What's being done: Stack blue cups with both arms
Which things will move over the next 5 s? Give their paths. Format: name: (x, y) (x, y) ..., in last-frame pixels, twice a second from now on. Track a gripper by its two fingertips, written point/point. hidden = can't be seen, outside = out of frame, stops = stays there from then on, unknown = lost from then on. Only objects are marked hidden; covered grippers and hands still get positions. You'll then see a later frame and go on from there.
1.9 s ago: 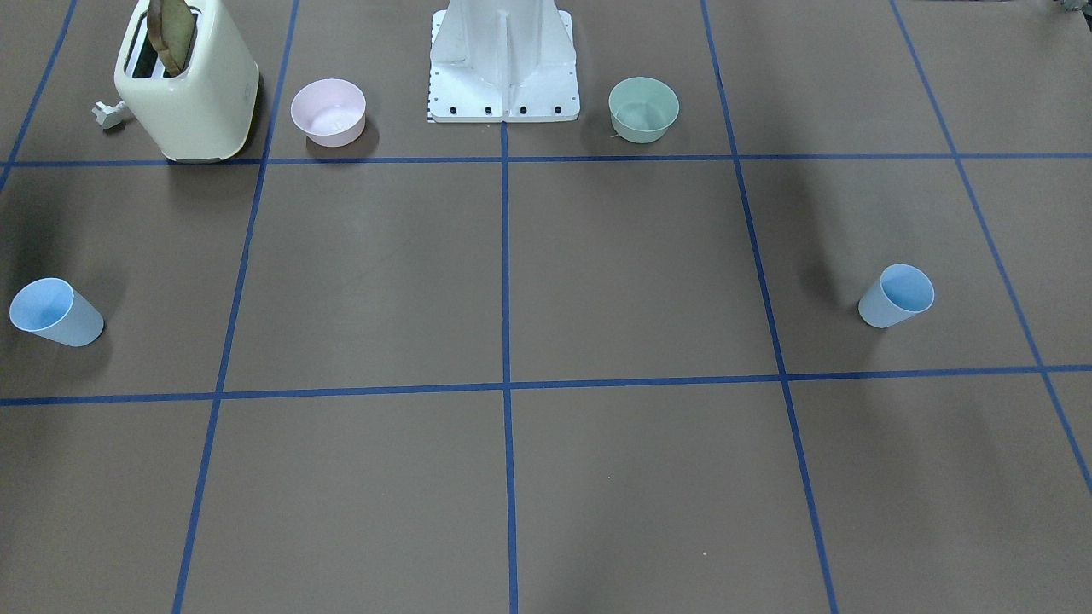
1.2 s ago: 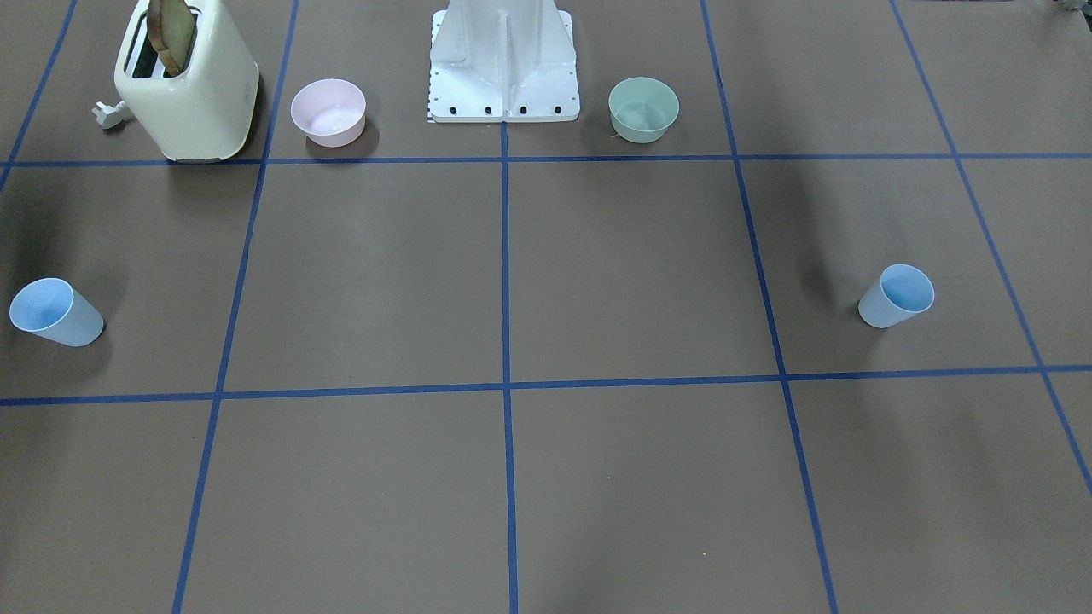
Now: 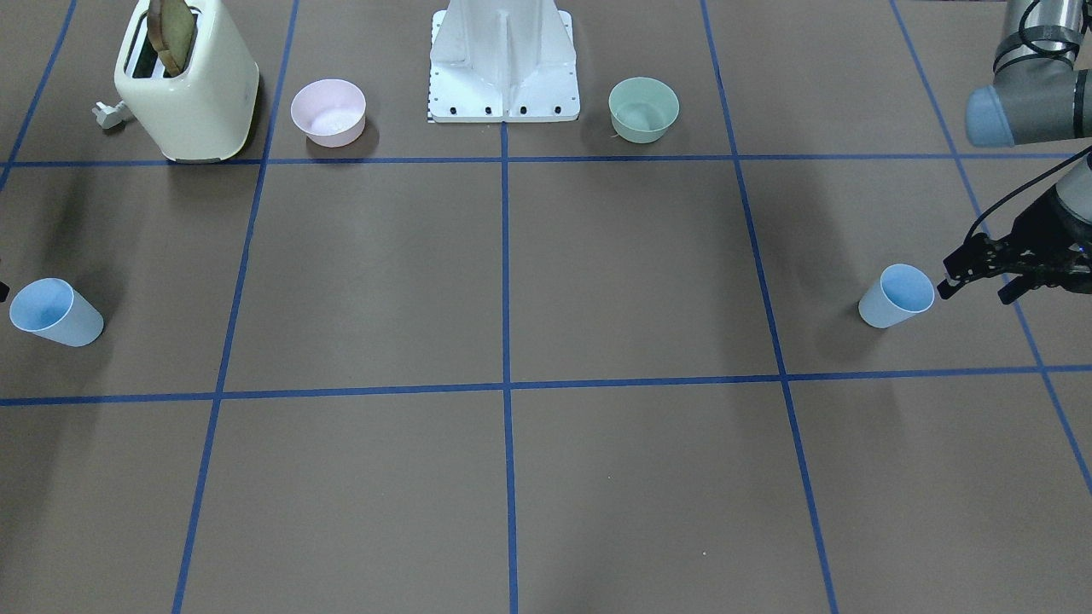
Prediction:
light blue cup: (896, 297) (896, 297) (896, 297) (896, 297) (896, 297) (896, 297) (895, 296) (890, 293) (880, 288) (787, 278) (693, 269)
robot's left gripper: (1002, 300)/(944, 294) (970, 299)/(913, 292) (966, 300)/(909, 292) (963, 299)/(906, 291) (952, 297)/(896, 289) (949, 297)/(896, 289) (940, 298)/(900, 292) (917, 297)/(915, 297) (908, 293)/(907, 293) (861, 283)/(859, 282) (706, 266)/(704, 266)
robot's right gripper: (6, 295)/outside (11, 304)/outside (14, 305)/outside (17, 305)/outside (33, 303)/outside (50, 300)/outside (54, 299)/outside (55, 303)/outside (40, 313)/(30, 314) (46, 317)/(43, 317) (38, 337)/(35, 338)

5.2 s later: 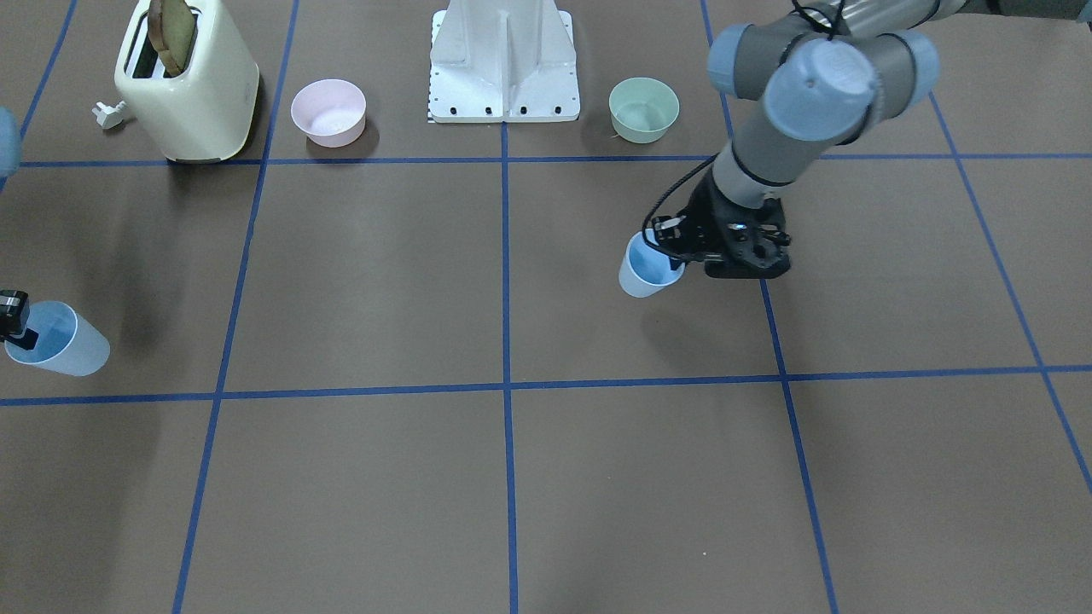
light blue cup: (650, 264) (588, 260) (526, 256) (497, 253) stops
light blue cup: (58, 338) (83, 345) (109, 353) (146, 349) (194, 333) (244, 317) (360, 280) (465, 246) (484, 238) (503, 229) (503, 228)
robot's left gripper: (637, 260)/(636, 260) (549, 246)/(547, 246) (523, 248)/(522, 249) (526, 251)/(525, 251) (537, 246)/(512, 247) (625, 237)/(563, 231) (810, 274)/(744, 259) (974, 280)/(905, 264) (1026, 278)/(954, 260) (1081, 271)/(1010, 252) outside/(1073, 256)
robot's right gripper: (35, 347)/(32, 347) (60, 361)/(57, 361) (84, 362)/(80, 362) (92, 361)/(88, 361) (98, 359)/(95, 359) (212, 322)/(209, 321) (368, 269)/(364, 269) (439, 244)/(436, 243) (471, 225)/(468, 225) (480, 229)/(478, 229) (477, 232)/(475, 232)

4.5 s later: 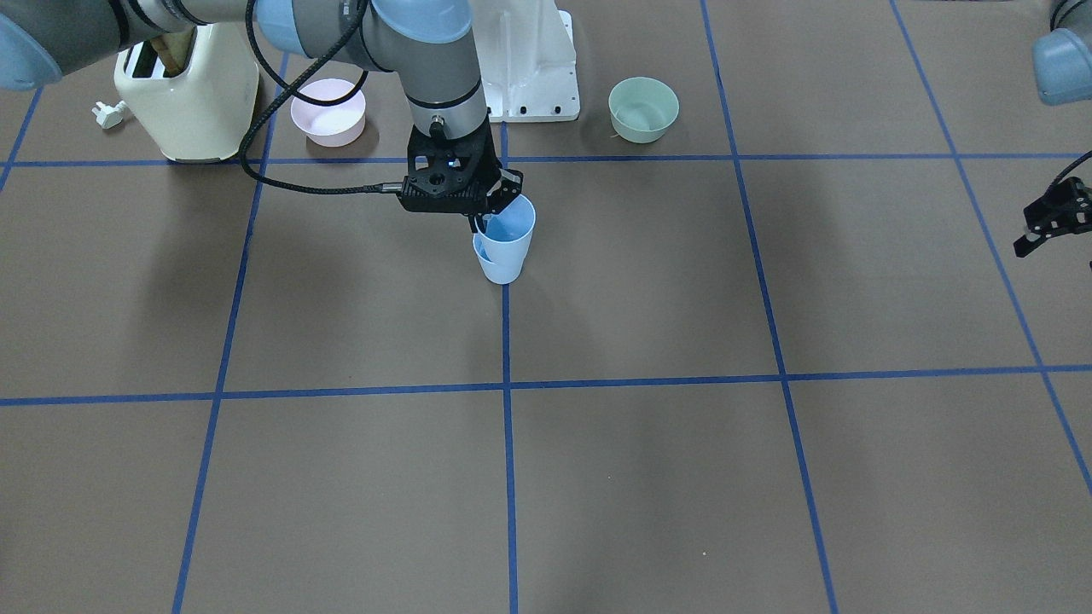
robot's left gripper: (1087, 271)/(1016, 252) outside/(1077, 256) outside outside outside outside outside outside outside outside outside
robot's right gripper: (481, 229)/(478, 229) (477, 232)/(474, 232) (475, 231)/(472, 231) (475, 226)/(472, 226) (473, 225)/(470, 224) (478, 224)/(469, 223) (472, 229)/(420, 228) (245, 297)/(163, 304) outside outside outside

